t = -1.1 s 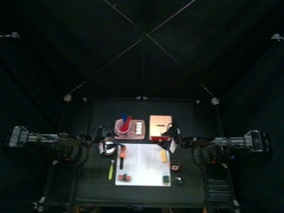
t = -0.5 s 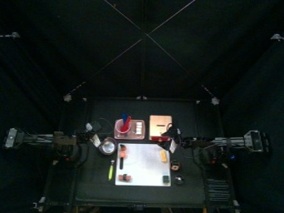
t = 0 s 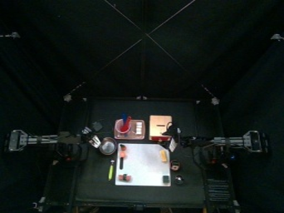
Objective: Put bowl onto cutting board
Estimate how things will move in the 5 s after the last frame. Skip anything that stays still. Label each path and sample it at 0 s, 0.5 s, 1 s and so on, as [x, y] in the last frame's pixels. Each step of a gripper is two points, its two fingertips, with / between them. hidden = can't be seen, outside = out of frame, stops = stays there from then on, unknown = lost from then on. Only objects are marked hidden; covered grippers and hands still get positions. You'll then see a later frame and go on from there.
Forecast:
small metal bowl: [108, 146] [108, 146] [109, 145] [110, 144] [120, 145] [134, 149] [141, 153] [146, 158] stops
left gripper: [105, 147]/[98, 153] [105, 148]/[100, 153] [106, 148]/[103, 152] [107, 148]/[105, 150] [117, 150]/[116, 152] [131, 154]/[129, 155] [138, 157]/[136, 158] [143, 162]/[141, 163] [143, 163]/[140, 164] [142, 158]/[135, 161] [133, 147]/[125, 154]
right gripper: [158, 143]/[159, 145] [159, 142]/[160, 145] [160, 142]/[161, 145] [161, 143]/[162, 145] [162, 143]/[163, 145] [162, 143]/[163, 145] [163, 143]/[164, 145] [166, 144]/[167, 146] [166, 143]/[167, 146] [164, 143]/[165, 145] [164, 143]/[165, 145]

